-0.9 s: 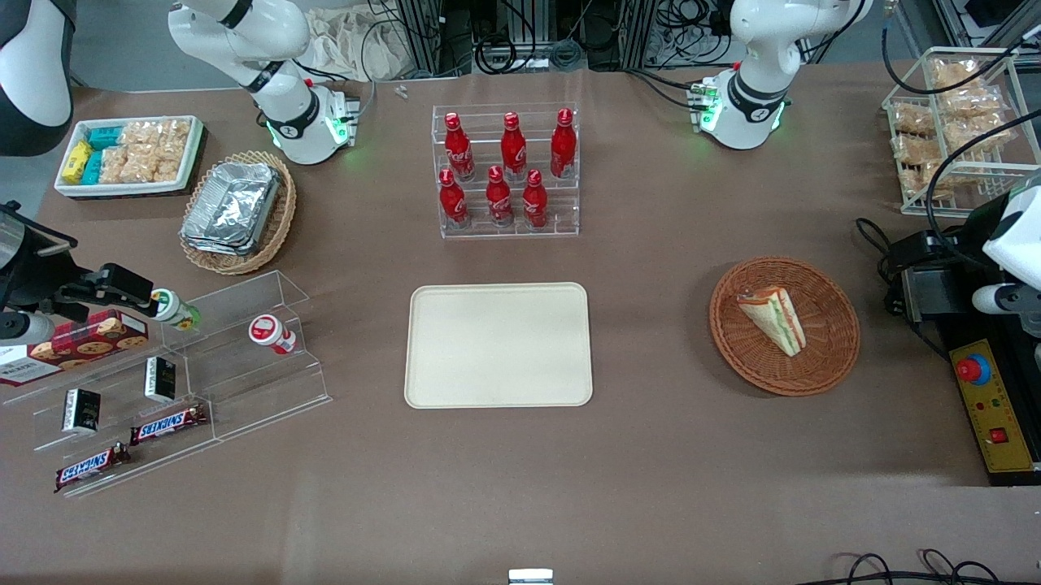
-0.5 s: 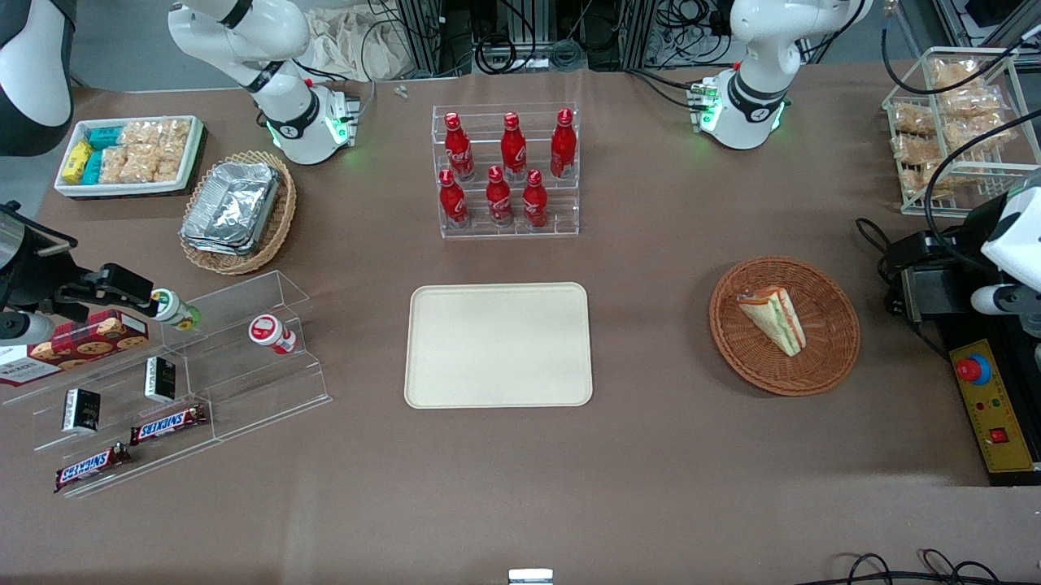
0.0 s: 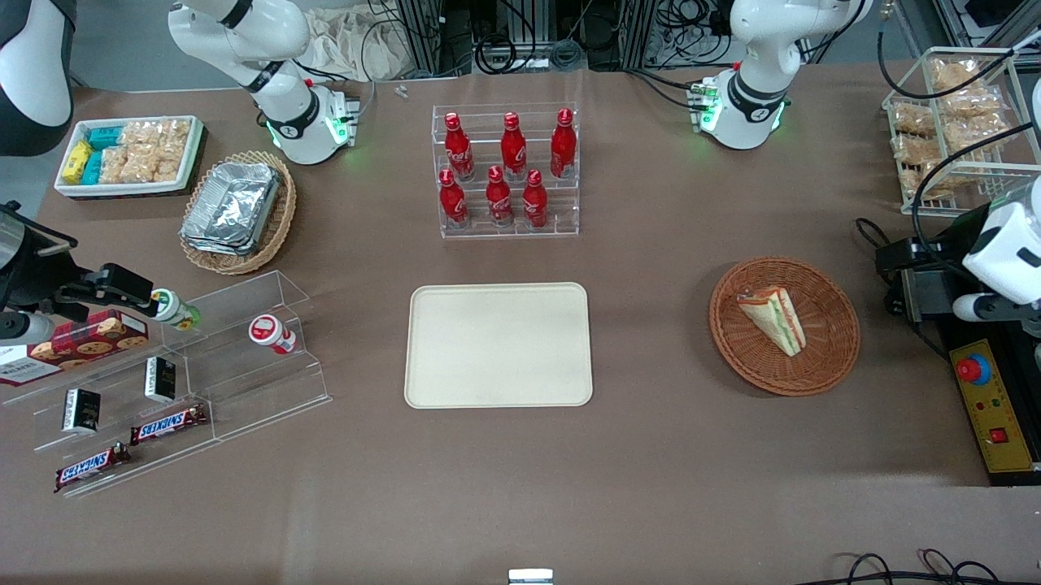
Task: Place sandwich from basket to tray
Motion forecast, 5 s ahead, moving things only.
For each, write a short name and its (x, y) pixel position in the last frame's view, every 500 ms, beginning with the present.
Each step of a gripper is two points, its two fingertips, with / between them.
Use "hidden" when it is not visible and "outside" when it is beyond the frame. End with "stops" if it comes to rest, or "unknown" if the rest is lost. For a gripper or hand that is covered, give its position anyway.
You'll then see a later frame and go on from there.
wrapped triangular sandwich: (774, 318) (774, 318) (774, 318) (774, 318) (774, 318) (774, 318) (778, 316) (806, 303) (782, 300) (718, 308) (646, 313)
gripper: (879, 269)/(944, 265) (857, 288)/(916, 280) (803, 295)/(853, 280) (778, 295)/(822, 279) (768, 312)/(808, 293) (766, 315)/(797, 298) (775, 311)/(781, 307) (806, 291)/(812, 288) (808, 284)/(814, 281) (721, 285)/(727, 284) (638, 289)/(644, 288)

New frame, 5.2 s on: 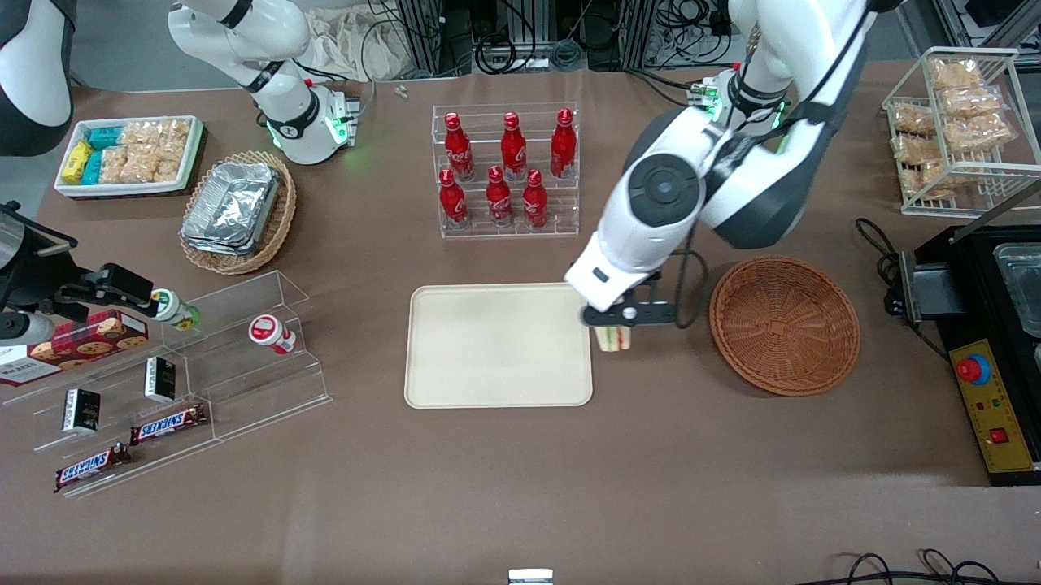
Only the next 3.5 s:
wrapped triangular sandwich: (608, 312) (572, 337) (561, 343) stops
gripper: (603, 290)/(609, 290) (568, 322)/(573, 322) (562, 330)/(566, 330) (550, 331)/(578, 331) (606, 305)/(657, 300) (714, 284)/(774, 282) (818, 270)/(885, 276) (859, 266)/(929, 267)

